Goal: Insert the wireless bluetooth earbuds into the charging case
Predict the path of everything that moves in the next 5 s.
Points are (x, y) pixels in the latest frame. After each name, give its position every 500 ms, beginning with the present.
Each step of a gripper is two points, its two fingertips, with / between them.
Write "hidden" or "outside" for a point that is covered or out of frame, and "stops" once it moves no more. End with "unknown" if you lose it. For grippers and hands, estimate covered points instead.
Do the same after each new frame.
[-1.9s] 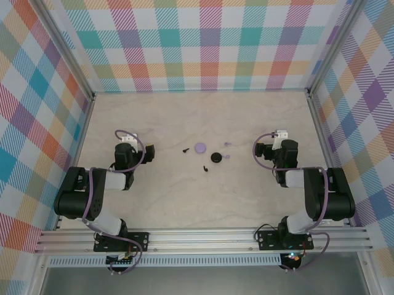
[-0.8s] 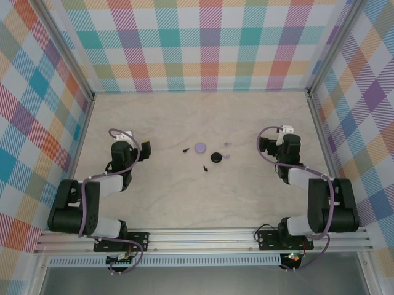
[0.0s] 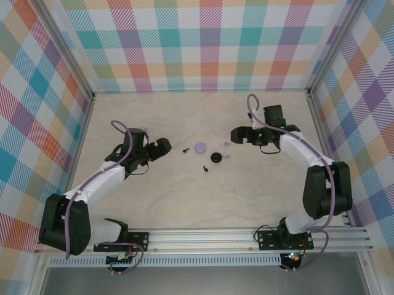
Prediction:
purple charging case: (200, 148) (200, 148) (200, 148) (201, 148) (203, 149) (203, 149) (203, 149) (203, 149) (203, 148) (204, 148) (204, 141)
robot's left gripper: (153, 154)/(168, 146) (183, 157)/(192, 150) (192, 154)/(198, 148) (196, 151)/(201, 146) (196, 150)/(202, 145) (195, 150)/(202, 145) (195, 148)/(202, 144) (196, 150)/(203, 145) (199, 149)/(204, 145) (201, 147)/(204, 145) (201, 140)/(203, 138)
robot's right gripper: (231, 137)/(247, 139) (209, 138)/(214, 138) (204, 140)/(208, 140) (203, 142)/(206, 143) (205, 145)/(209, 146) (206, 144)/(209, 145) (206, 146)/(209, 147) (206, 146)/(208, 146) (206, 146)/(209, 147) (207, 146)/(210, 147) (211, 134)/(216, 136)

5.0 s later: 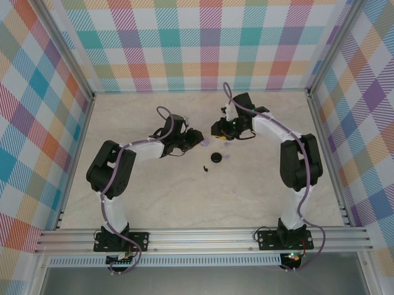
purple charging case: (204, 141) (206, 120) (208, 116) (211, 118) (212, 120) (212, 121) (212, 122) (211, 124) stops
robot's left gripper: (201, 140)/(203, 138) (202, 118)/(204, 118) (206, 114)/(207, 115) (208, 116)/(209, 117) (210, 118)/(212, 119) (209, 118)/(213, 121) (203, 119)/(208, 122) (203, 123)/(206, 128) (205, 125)/(208, 130) (207, 127)/(209, 130) (209, 128)/(210, 130)
robot's right gripper: (211, 135)/(216, 136) (217, 127)/(221, 127) (216, 126)/(217, 124) (216, 123)/(216, 121) (214, 123)/(214, 121) (214, 123)/(214, 122) (215, 122)/(215, 121) (213, 126)/(213, 125) stops

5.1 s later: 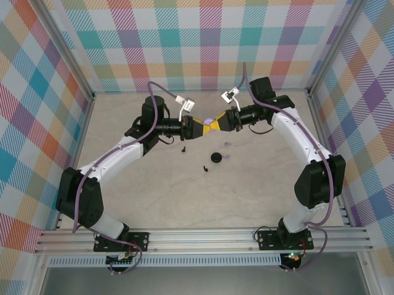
purple charging case: (209, 124) (210, 123) (210, 123) (210, 121) (211, 130) (212, 131) (212, 132) (212, 132) (213, 132) (214, 133) (212, 136)
robot's left gripper: (209, 127)/(210, 129) (210, 125)/(211, 127) (210, 125)/(211, 126) (210, 124)/(211, 126) (209, 131)/(211, 134) (211, 132)/(212, 135) (214, 134)/(214, 138) (213, 135)/(214, 138) (213, 136)/(213, 139) (213, 136)/(214, 139) (212, 140)/(212, 144)
robot's right gripper: (211, 126)/(211, 125) (212, 125)/(212, 124) (212, 125)/(212, 123) (212, 126)/(213, 122) (217, 126)/(222, 119) (217, 134)/(222, 125) (215, 135)/(220, 127) (216, 132)/(221, 124) (216, 128)/(223, 120) (230, 122)/(240, 117) (233, 136)/(242, 135)

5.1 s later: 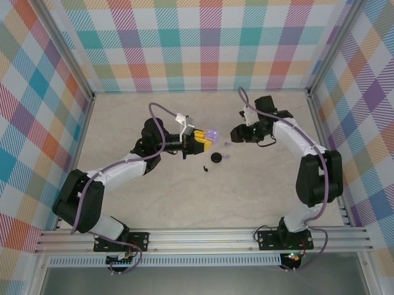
robot's right gripper: (231, 139)/(240, 139) (225, 141)/(233, 140) (224, 145)/(232, 142) (222, 145)/(231, 140) (222, 147)/(230, 143) (221, 149)/(229, 145) (222, 150)/(229, 147) (220, 145)/(227, 143) (222, 146)/(228, 144) (223, 146)/(228, 144) (225, 145)/(228, 144)

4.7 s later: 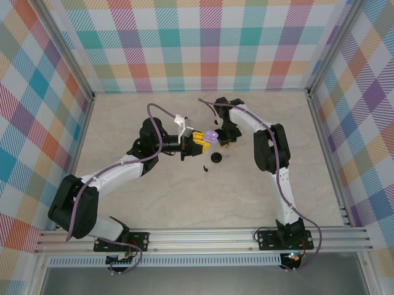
purple charging case: (211, 137) (209, 134) (208, 131) (208, 129) (209, 127) (210, 125) (211, 125) stops
purple earbud: (228, 145) hidden hidden hidden (227, 117) (220, 119) (215, 120) stops
robot's left gripper: (210, 141)/(210, 145) (209, 140)/(210, 143) (208, 135)/(209, 137) (207, 132)/(209, 134) (208, 130)/(210, 132) (210, 129)/(211, 132) (212, 129)/(213, 131) stops
robot's right gripper: (224, 145)/(227, 144) (229, 144)/(231, 144) (236, 130)/(237, 130) (235, 120)/(236, 120) (231, 115)/(233, 114) (221, 119)/(223, 118) (216, 122)/(217, 120) (215, 119)/(216, 118) stops

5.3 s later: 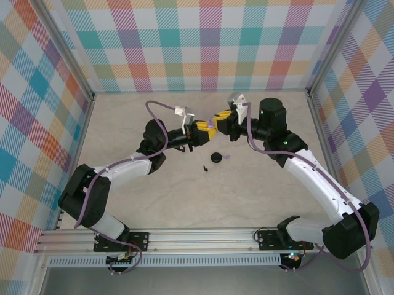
robot's right gripper: (213, 119)/(215, 118) (213, 120)/(214, 119) (213, 124)/(215, 121) (211, 126)/(218, 118) (219, 117)/(226, 113) (221, 124)/(225, 122) (220, 125)/(224, 123) (216, 125)/(221, 123) (215, 124)/(221, 121) (236, 122)/(246, 119) (231, 146)/(240, 145)

